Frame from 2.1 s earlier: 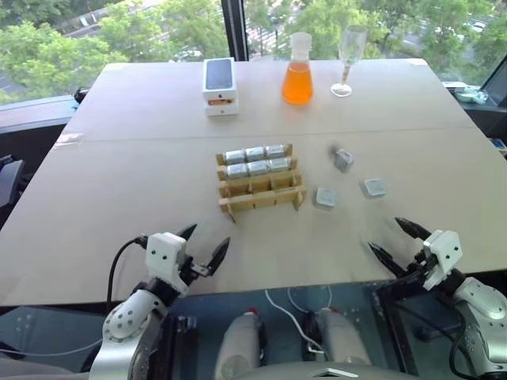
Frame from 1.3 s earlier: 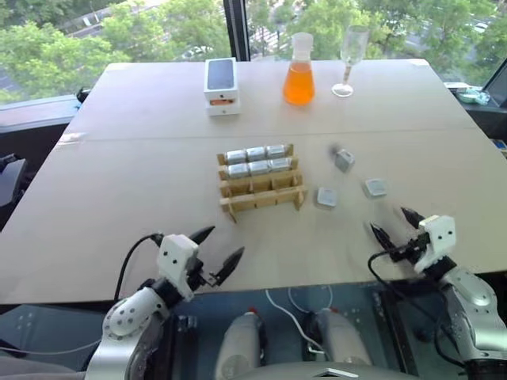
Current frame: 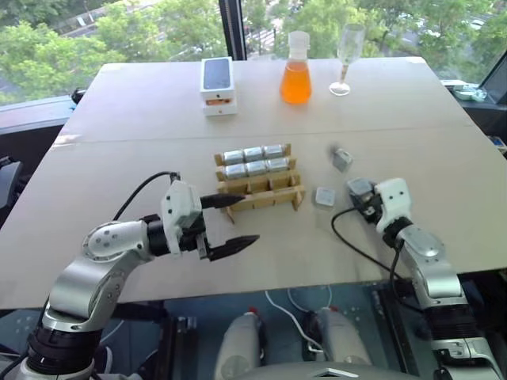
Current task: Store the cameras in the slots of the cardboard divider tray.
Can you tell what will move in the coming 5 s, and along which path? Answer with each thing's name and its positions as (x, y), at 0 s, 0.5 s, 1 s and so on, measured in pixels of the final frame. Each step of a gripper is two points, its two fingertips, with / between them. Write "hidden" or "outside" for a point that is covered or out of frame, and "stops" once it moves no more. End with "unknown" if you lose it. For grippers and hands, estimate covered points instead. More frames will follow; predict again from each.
small silver camera: (360, 188) (298, 175) (275, 199) (276, 200) (270, 197) (235, 177) (241, 173) (239, 182) (239, 188) (239, 188) (233, 187)
left gripper: (246, 197)/(260, 236) (248, 165)/(260, 199) (263, 187)/(265, 210) (264, 191)/(266, 203) (258, 187)/(260, 199) (224, 170)/(226, 183) (230, 166)/(233, 178) (228, 175)/(231, 187) (227, 177)/(229, 194) (231, 173)/(232, 199) (234, 178)/(238, 211)
right gripper: (350, 194)/(368, 182) (298, 188)/(298, 161) (279, 211)/(269, 189) (278, 213)/(269, 188) (285, 220)/(282, 184) (326, 231)/(339, 198) (335, 236)/(348, 204) (340, 237)/(353, 205) (341, 239)/(353, 205) (336, 238)/(350, 203) (322, 215)/(346, 193)

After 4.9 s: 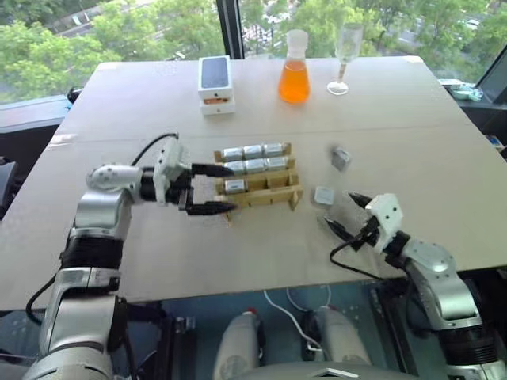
small silver camera: (326, 197) (321, 195) (322, 194) (319, 188) (292, 168) (269, 183) (266, 185) (262, 180) (254, 170) (259, 177) (260, 178)
left gripper: (234, 173)/(238, 206) (234, 197)/(242, 234) (231, 199)/(243, 237) (231, 191)/(244, 228) (246, 168)/(250, 199) (265, 165)/(265, 195) (260, 174)/(267, 193) (256, 169)/(264, 186) (250, 159)/(257, 175) (257, 165)/(261, 181) (257, 164)/(262, 182)
right gripper: (324, 217)/(349, 194) (314, 209)/(337, 187) (313, 206)/(330, 186) (310, 197)/(320, 177) (288, 180)/(285, 153) (270, 196)/(260, 172) (267, 199)/(257, 176) (271, 206)/(273, 167) (323, 232)/(344, 203) (332, 241)/(353, 207) (332, 235)/(354, 202)

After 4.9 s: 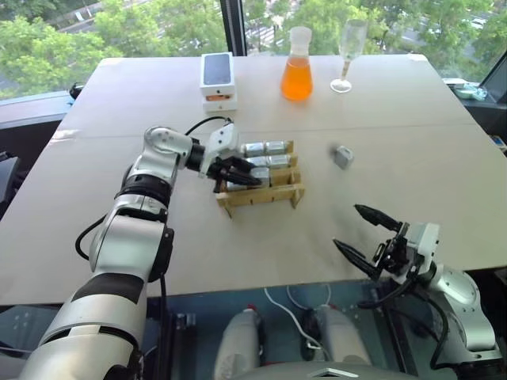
small silver camera: (342, 159) (342, 159) (342, 159) (340, 157) (323, 158) (276, 168) (278, 174) (273, 176) (276, 179) stops
left gripper: (256, 166)/(262, 182) (260, 156)/(263, 184) (247, 162)/(257, 198) (234, 166)/(256, 201) (230, 171)/(255, 205) (218, 187)/(243, 217) (211, 194)/(241, 222) (212, 192)/(242, 221) (215, 191)/(246, 219) (219, 188)/(248, 218) (219, 190)/(248, 219)
right gripper: (333, 239)/(354, 205) (331, 217)/(356, 191) (332, 173)/(356, 157) (330, 162)/(349, 151) (320, 159)/(330, 150) (277, 174)/(279, 158) (279, 177)/(281, 161) (274, 180)/(276, 164) (276, 184)/(276, 149) (279, 188)/(276, 158) (279, 190)/(275, 162)

